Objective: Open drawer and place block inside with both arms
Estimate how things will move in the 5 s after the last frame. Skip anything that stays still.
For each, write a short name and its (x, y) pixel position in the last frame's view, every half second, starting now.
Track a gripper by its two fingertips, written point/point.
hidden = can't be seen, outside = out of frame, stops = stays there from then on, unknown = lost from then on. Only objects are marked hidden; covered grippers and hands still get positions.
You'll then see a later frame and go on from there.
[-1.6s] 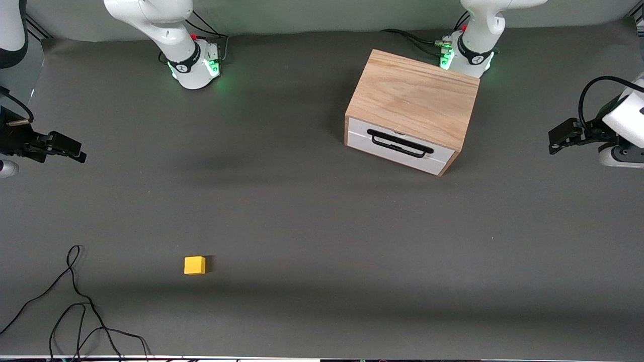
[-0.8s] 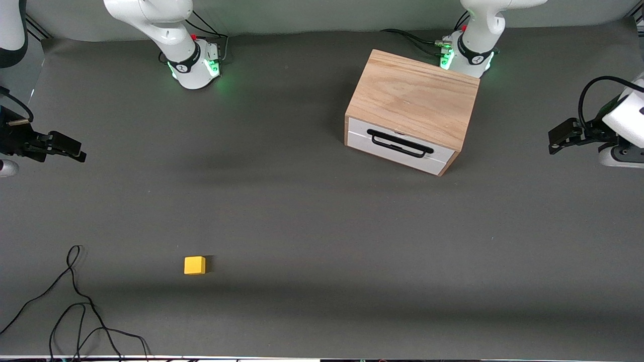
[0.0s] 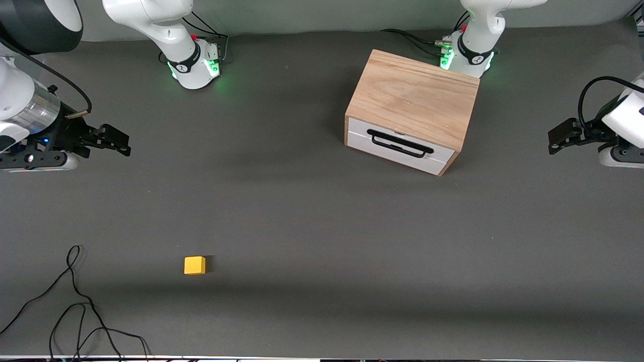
yellow block: (194, 265) (194, 265) (194, 265) (194, 265) (194, 265) (194, 265) (194, 265) (195, 266) (185, 259) (164, 232) (141, 195)
white-fronted drawer with black handle: (406, 130) (406, 130) (406, 130) (406, 130) (406, 130) (406, 130) (406, 130) (404, 132) (401, 143) (398, 149) (398, 151)
robot's left gripper: (552, 151)/(598, 153) (552, 151)/(598, 153) (535, 150)/(577, 154) (472, 154)/(507, 139) (415, 167)/(436, 141) (394, 171)/(409, 146) (390, 170)/(403, 145) (385, 175)/(398, 151) (382, 195)/(396, 171) (392, 214)/(408, 190) (389, 219)/(406, 195)
robot's right gripper: (90, 154)/(127, 153) (95, 175)/(132, 174) (125, 218)/(161, 216) (152, 253)/(184, 251) (171, 265)/(200, 263) (180, 267)/(207, 265) (182, 270)/(209, 268) (188, 271)/(204, 270) (181, 268)/(198, 268) (149, 237)/(168, 236) (115, 190)/(136, 190)

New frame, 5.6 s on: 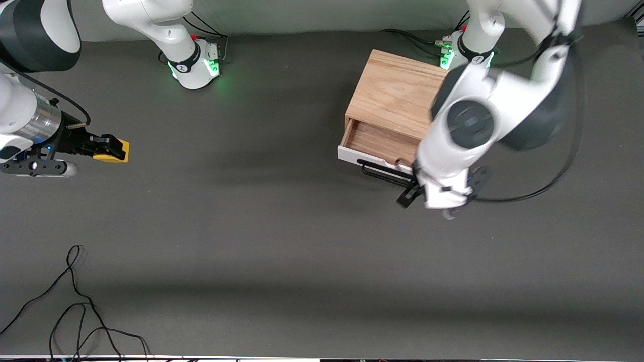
yellow block: (116, 152) (120, 148) (124, 146) (128, 145) (150, 142) (198, 136) (281, 130) (337, 133) (364, 138) hidden hidden
robot's left gripper: (407, 198)/(429, 172) (424, 185)/(451, 161) (444, 176)/(476, 157) (522, 135)/(564, 126) (563, 134)/(605, 128) stops
robot's right gripper: (103, 156)/(123, 157) (103, 153)/(123, 153) (112, 151)/(132, 151) (112, 151)/(132, 151) (132, 147)/(152, 147) (182, 139)/(202, 140) (271, 131)/(291, 135) (333, 129)/(351, 135) (356, 135)/(373, 141) (357, 143)/(373, 149) (358, 148)/(374, 154)

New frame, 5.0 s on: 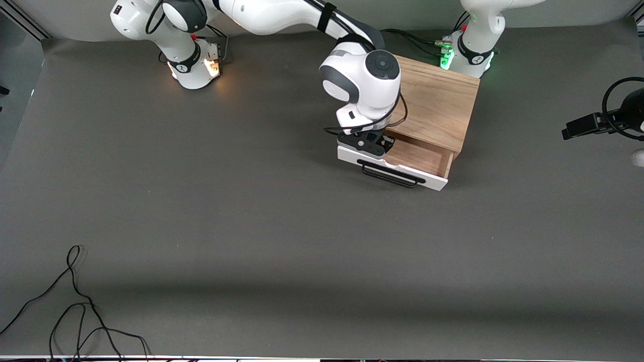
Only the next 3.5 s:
robot's left gripper: (566, 135)/(608, 129) (567, 142)/(608, 136) (579, 141)/(623, 135) (560, 134)/(605, 132) (547, 131)/(593, 130) (526, 135)/(569, 135) (515, 137)/(557, 138) (516, 138)/(558, 138)
robot's right gripper: (358, 148)/(374, 154) (356, 144)/(383, 153) (341, 122)/(372, 135) (241, 130)/(276, 142) (129, 136)/(167, 140) (56, 148)/(95, 149) (23, 148)/(61, 149) (35, 150)/(73, 150)

